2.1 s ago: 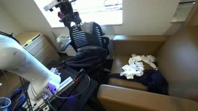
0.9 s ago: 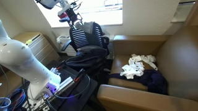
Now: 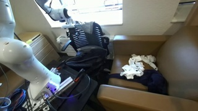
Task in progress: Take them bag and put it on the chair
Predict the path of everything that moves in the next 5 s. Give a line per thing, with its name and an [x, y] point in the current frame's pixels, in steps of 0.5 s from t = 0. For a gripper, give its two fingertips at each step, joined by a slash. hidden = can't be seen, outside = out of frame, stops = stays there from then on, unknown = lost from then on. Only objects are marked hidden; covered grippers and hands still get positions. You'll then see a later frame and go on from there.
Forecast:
gripper: [78, 39]/[71, 40] [78, 45]/[71, 45] [77, 50]/[71, 49] [80, 51]/[75, 50] [82, 54]/[76, 52] [82, 57]/[77, 56] [81, 57]/[77, 56] [80, 57]/[79, 56] [80, 51]/[80, 51] [79, 42]/[78, 42] [77, 40]/[77, 40]

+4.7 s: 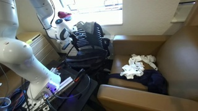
black shoulder bag: [88, 58] [87, 56] [86, 53] [86, 51] [88, 50] [93, 53] [104, 57] [119, 61] [129, 67] [131, 71] [128, 72]
gripper: [77, 40]/[77, 40] [79, 37]/[78, 37] [78, 24]/[77, 24] [78, 24]/[78, 23] [88, 14]/[88, 13] [90, 7]/[90, 5] [98, 4]/[98, 3] [120, 28]/[121, 26] [126, 54]/[128, 53] [126, 79]/[127, 79] [109, 96]/[110, 97]

